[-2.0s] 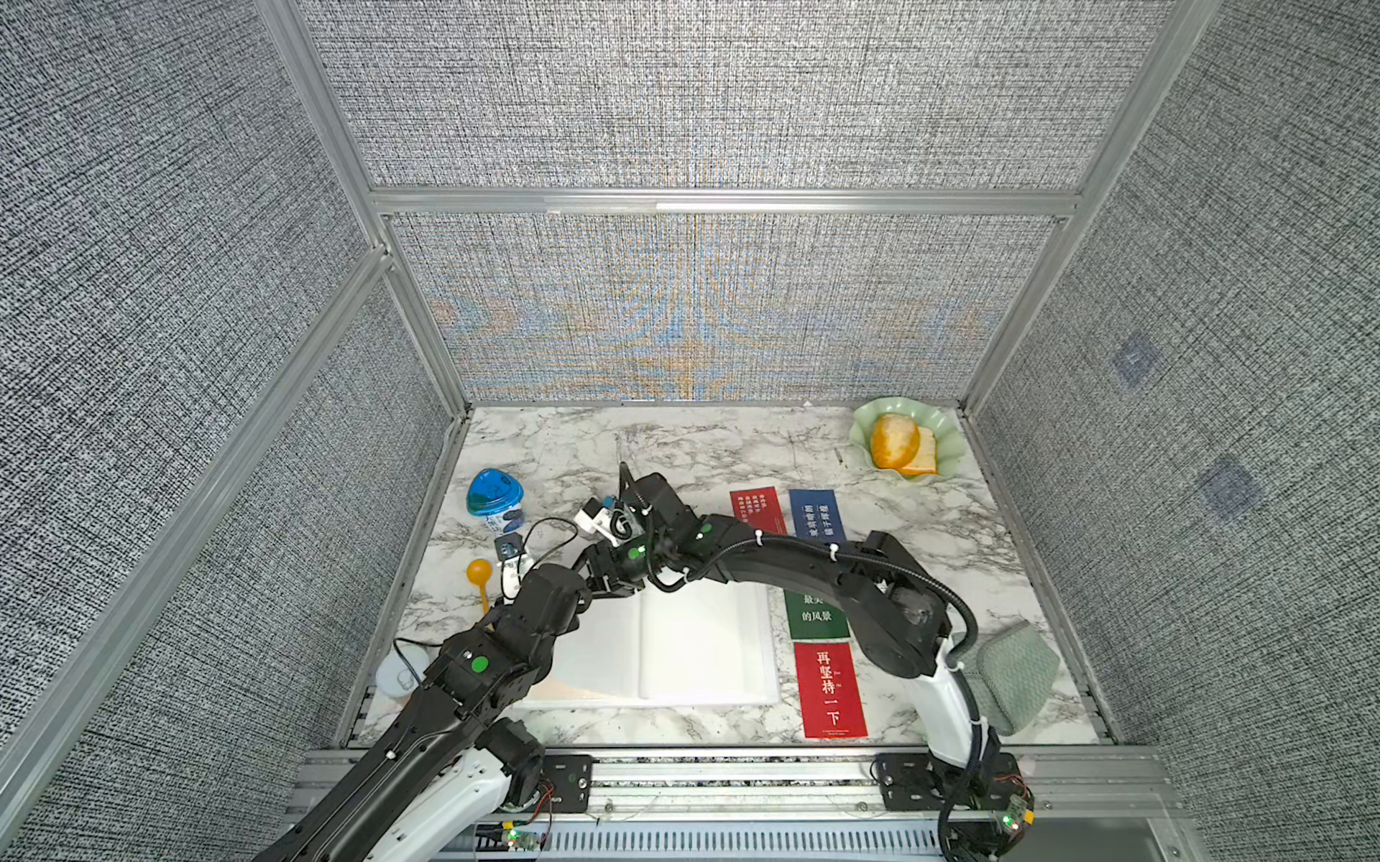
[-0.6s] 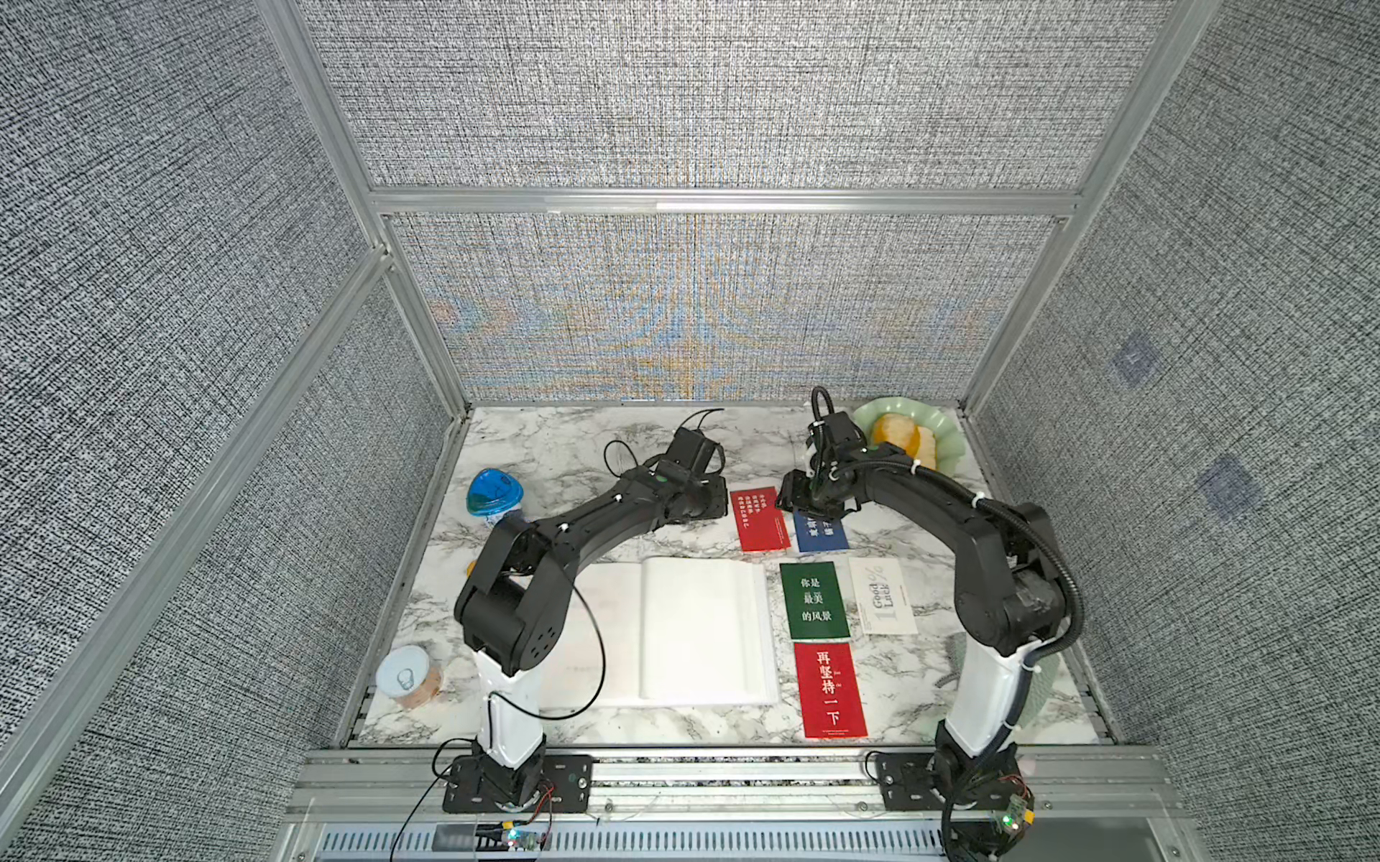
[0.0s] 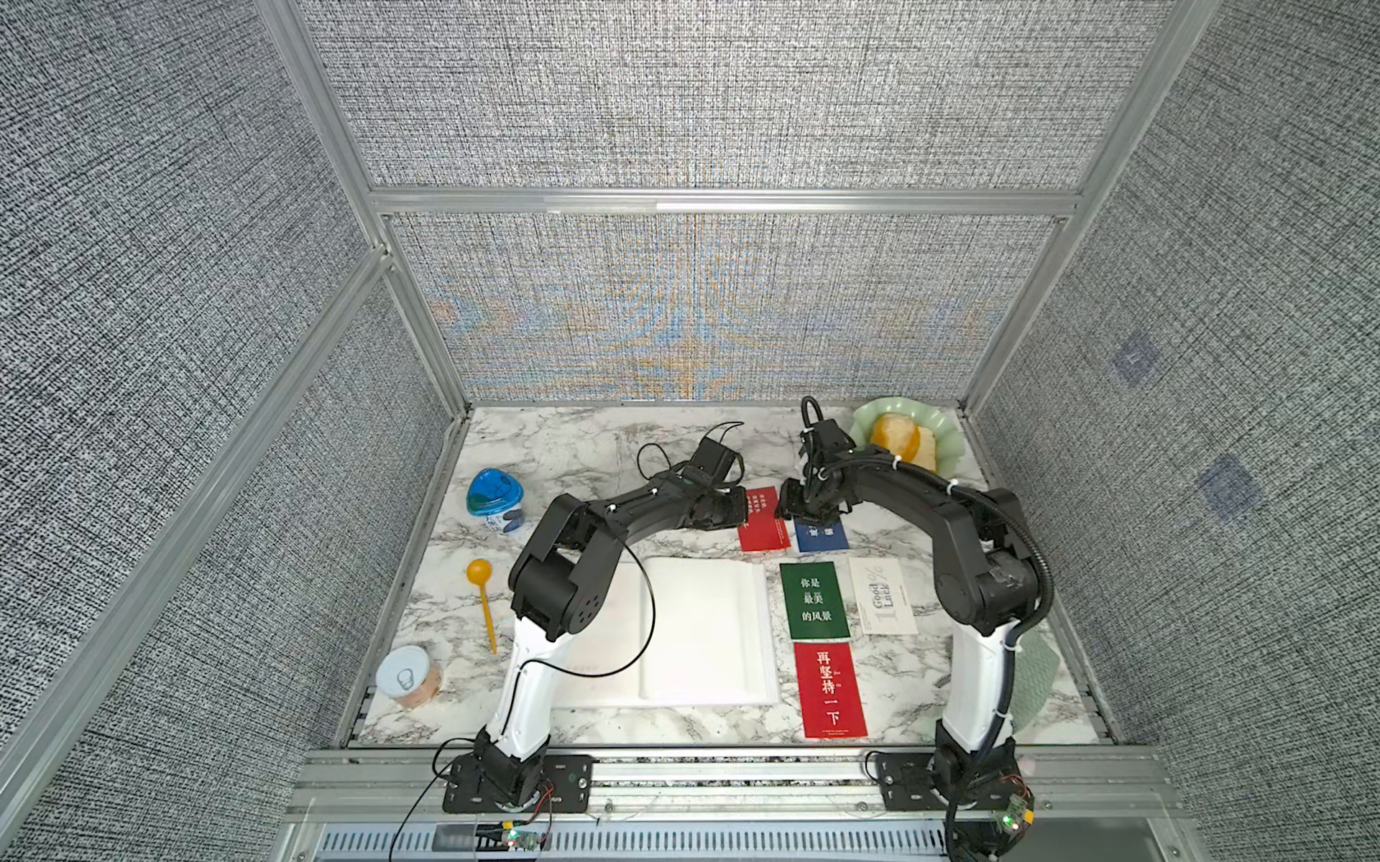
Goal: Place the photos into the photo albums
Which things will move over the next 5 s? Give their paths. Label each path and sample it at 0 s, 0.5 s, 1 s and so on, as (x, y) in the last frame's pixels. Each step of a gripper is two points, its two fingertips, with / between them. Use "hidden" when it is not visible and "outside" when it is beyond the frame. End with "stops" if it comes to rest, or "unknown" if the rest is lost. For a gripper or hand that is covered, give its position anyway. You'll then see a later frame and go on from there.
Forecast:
red card with small text: (759, 517) (759, 517) (759, 517) (753, 519) (749, 519) (744, 517) (727, 515) (728, 510) (731, 507) (724, 526) (714, 543)
robot's left gripper: (740, 515)/(746, 514) (736, 523)/(741, 522) (735, 520)/(740, 520) (732, 521)/(737, 521) (728, 523)/(731, 523) (726, 525)/(729, 524) (724, 521)/(727, 521) (721, 512)/(727, 511) (670, 491)/(702, 485) (666, 508)/(691, 505) (670, 514)/(691, 512)
robot's right gripper: (775, 516)/(797, 521) (768, 522)/(790, 526) (760, 521)/(781, 524) (756, 519)/(777, 523) (753, 517)/(770, 521) (749, 514)/(757, 516) (739, 516)/(743, 517) (735, 513)/(736, 513) (749, 503)/(750, 503) (745, 527)/(745, 527) (729, 547)/(729, 547)

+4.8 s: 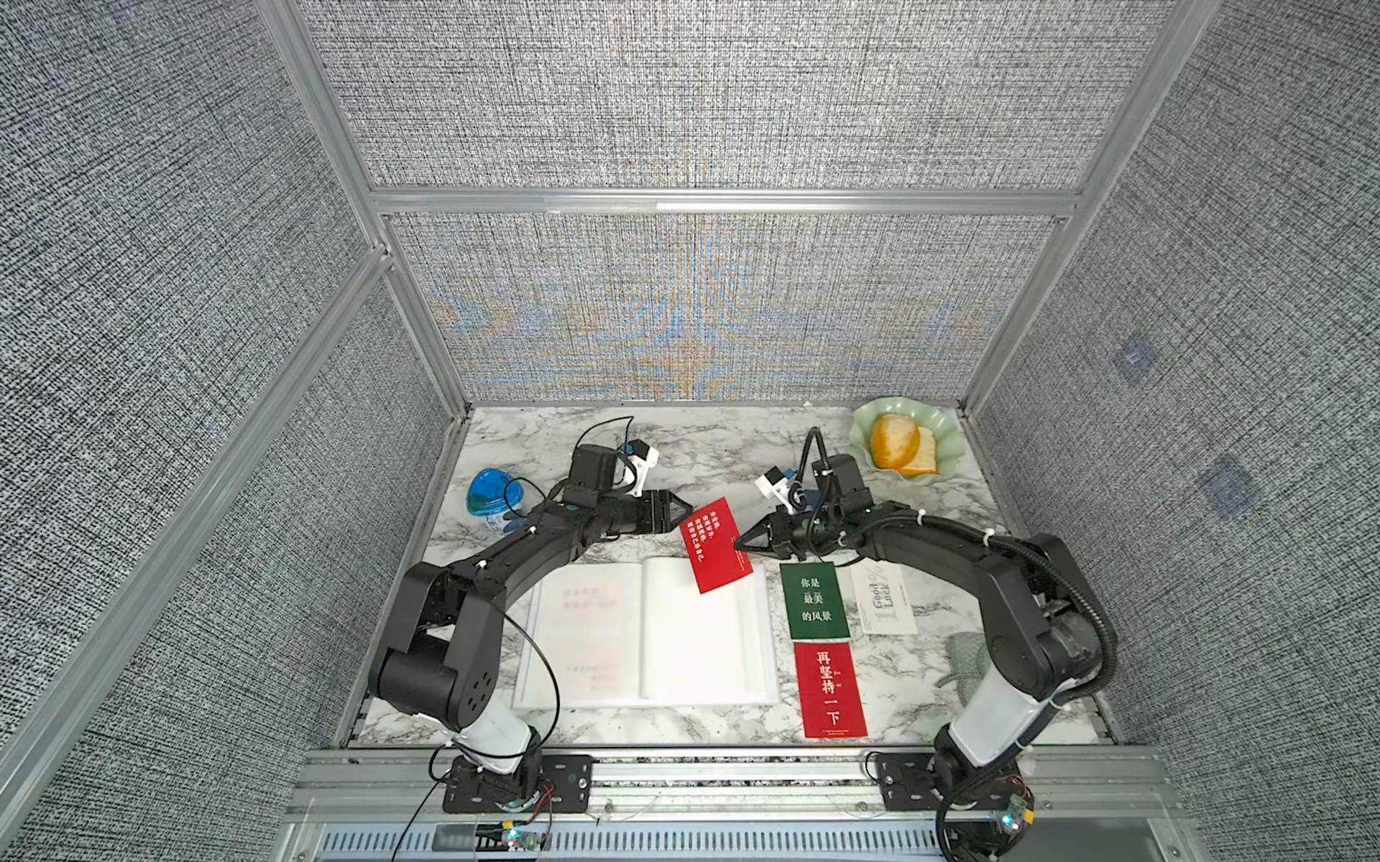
red card with small text: (716, 545) (711, 540) (707, 534) (689, 526) (671, 520) (658, 523) (652, 519) (661, 513) (674, 532) (681, 561) (671, 571)
robot's left gripper: (670, 512)/(691, 510) (683, 518)/(694, 517) (696, 512)/(696, 512) (673, 506)/(673, 506) (649, 505)/(649, 505) (638, 511)/(638, 511) (629, 508)/(629, 508) (625, 512)/(629, 506) (603, 529)/(619, 518) (600, 575)/(613, 567) (582, 586)/(596, 578)
robot's right gripper: (734, 546)/(735, 546) (726, 542)/(726, 542) (731, 535)/(731, 535) (735, 532)/(742, 540) (701, 534)/(708, 545) (676, 522)/(682, 533) (667, 529)/(671, 537) (670, 526)/(670, 526) (694, 526)/(694, 526) (695, 564)/(695, 564) (681, 573)/(681, 574)

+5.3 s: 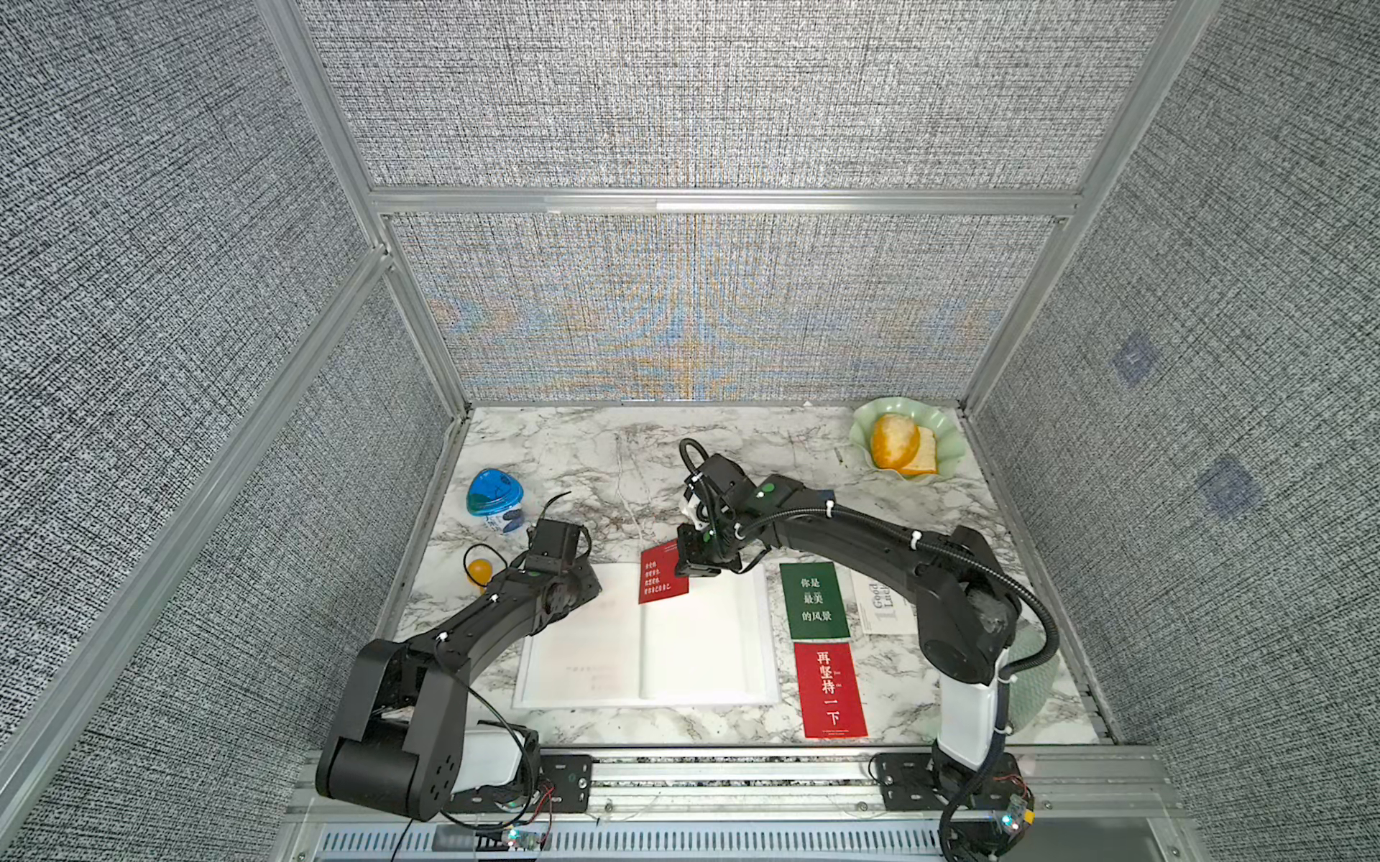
red card with small text: (664, 571) (664, 575) (664, 582) (662, 587) (661, 591) (659, 594) (649, 596) (640, 597) (637, 597) (627, 597) (603, 599)
robot's left gripper: (574, 591)/(588, 583) (567, 597)/(581, 589) (563, 599)/(578, 590) (561, 600)/(575, 591) (561, 595)/(575, 586) (558, 598)/(572, 590) (550, 595)/(564, 587) (526, 599)/(541, 589) stops
robot's right gripper: (677, 573)/(677, 573) (675, 575)/(676, 575) (680, 582)/(680, 582) (679, 589)/(680, 589) (678, 594)/(678, 594) (683, 595)/(683, 595) (673, 599)/(673, 599) (653, 599)/(654, 599) (671, 596)/(681, 598) (653, 596)/(664, 597) (630, 599)/(641, 600)

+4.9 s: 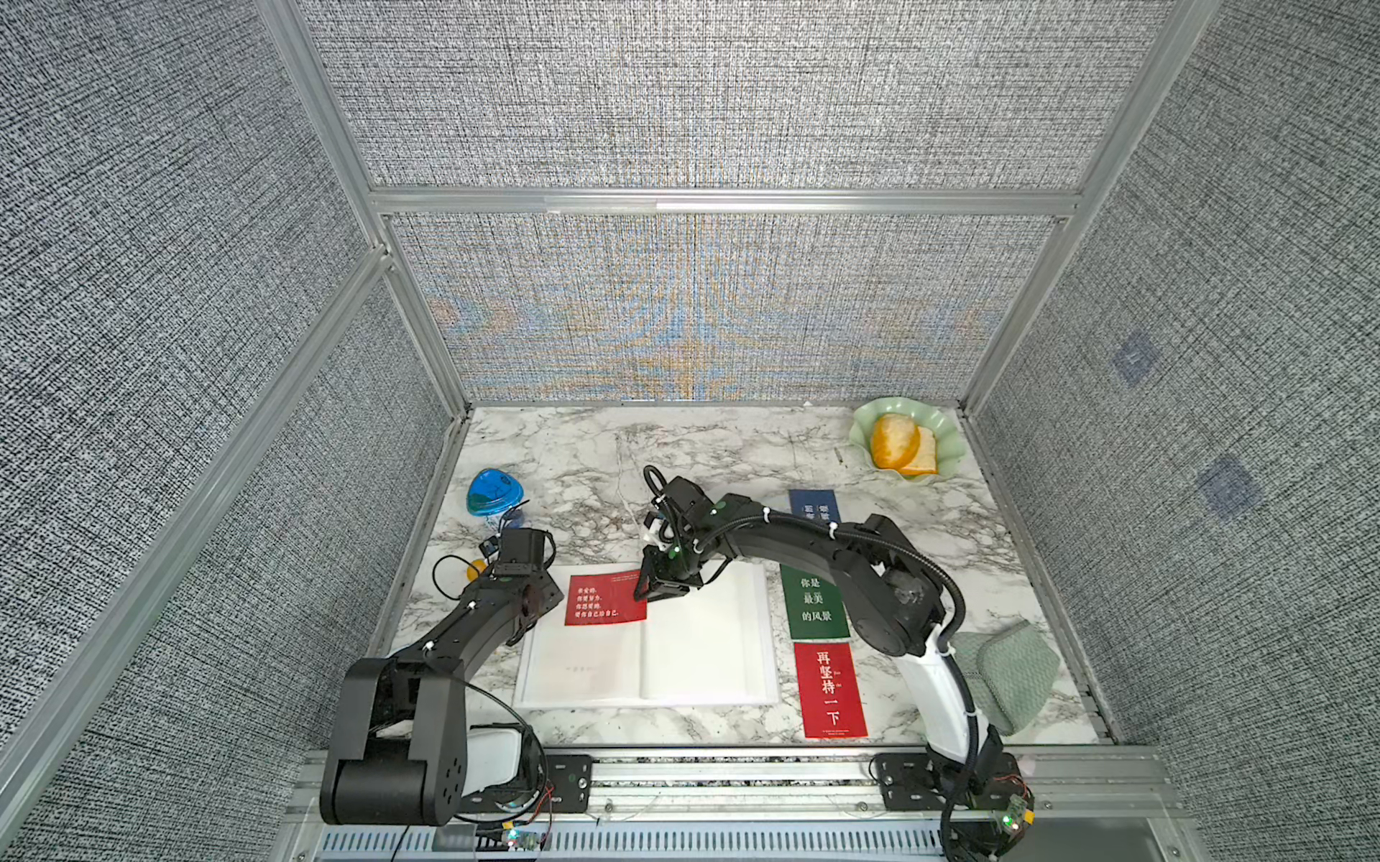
robot's left gripper: (525, 606)/(540, 596) (525, 606)/(539, 595) (524, 597)/(539, 587) (557, 557)/(577, 548) (670, 563)/(691, 562) (763, 618)/(783, 626) (783, 645)/(799, 653) (790, 655)/(804, 662) stops
robot's right gripper: (634, 598)/(645, 599) (619, 603)/(629, 604) (632, 600)/(643, 602) (696, 579)/(707, 581) (768, 605)/(788, 608) (822, 655)/(855, 662) (840, 683)/(877, 691) (837, 692)/(874, 699) (838, 693)/(873, 700) (840, 693)/(870, 699) (819, 688)/(847, 694)

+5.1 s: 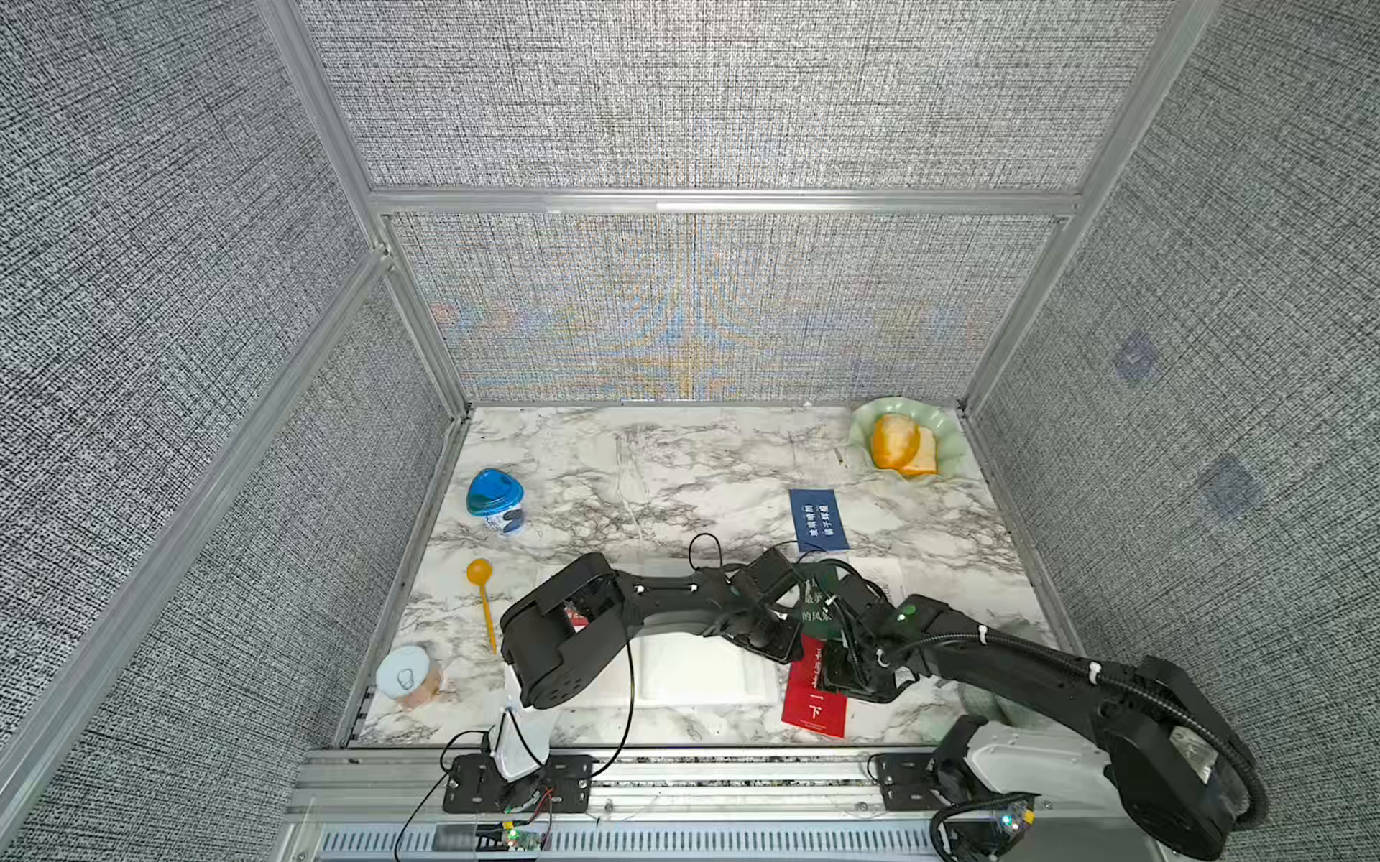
red card with large characters: (819, 685) (815, 679) (815, 672) (811, 658) (807, 645) (802, 626) (771, 592) (733, 578) (720, 585) (718, 581) (680, 561)
robot's left gripper: (792, 655)/(800, 658) (791, 654)/(799, 657) (788, 652)/(797, 654) (788, 651)/(796, 654) (780, 642)/(790, 645) (759, 594)/(775, 597) (712, 562)/(741, 564) (685, 556)/(711, 554) (696, 557)/(709, 556) (703, 556)/(704, 556) (656, 537)/(656, 537)
robot's right gripper: (818, 686)/(846, 692) (815, 669)/(842, 677) (810, 654)/(835, 663) (809, 647)/(819, 651) (812, 639)/(813, 639) (814, 605)/(814, 605) (781, 569)/(781, 569) (728, 561)/(729, 561) (722, 567)/(722, 567) (721, 562)/(721, 562) (728, 562)/(739, 568)

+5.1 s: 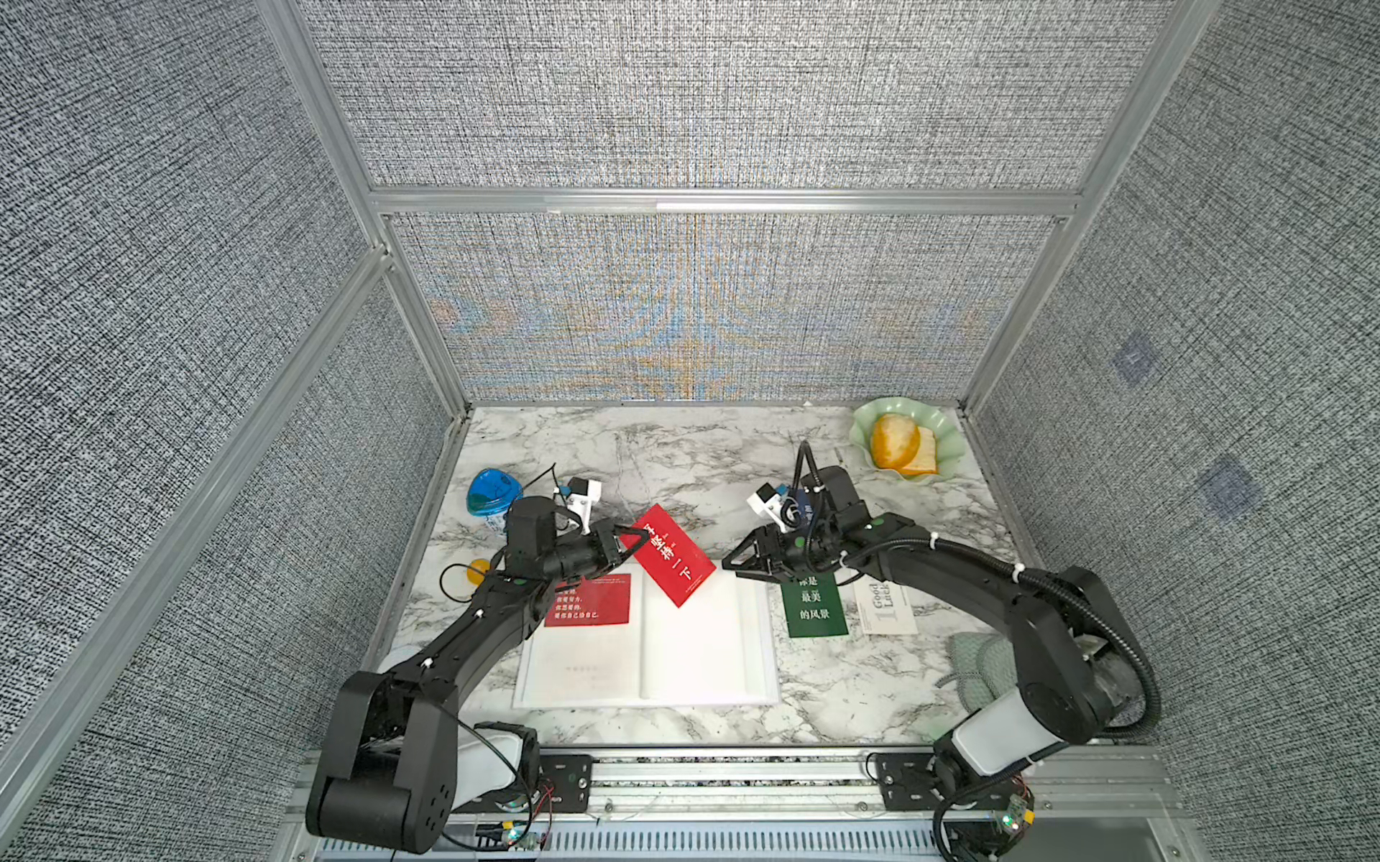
red card with large characters: (671, 556) (651, 548) (643, 544) (637, 543) (650, 538) (655, 561) (655, 602) (661, 629) (665, 645) stops
robot's left gripper: (647, 535)/(647, 535) (624, 532)/(624, 532) (616, 535)/(616, 535) (609, 536)/(609, 536) (593, 541)/(600, 532) (556, 586)/(567, 576) (542, 618)/(554, 608) (540, 633)/(552, 623) stops
robot's right gripper: (722, 565)/(734, 572) (692, 562)/(705, 572) (663, 548)/(672, 557) (657, 549)/(658, 551) (671, 538)/(672, 538) (681, 564)/(681, 564) (670, 604)/(670, 604) (678, 634)/(679, 634) (681, 644)/(681, 644) stops

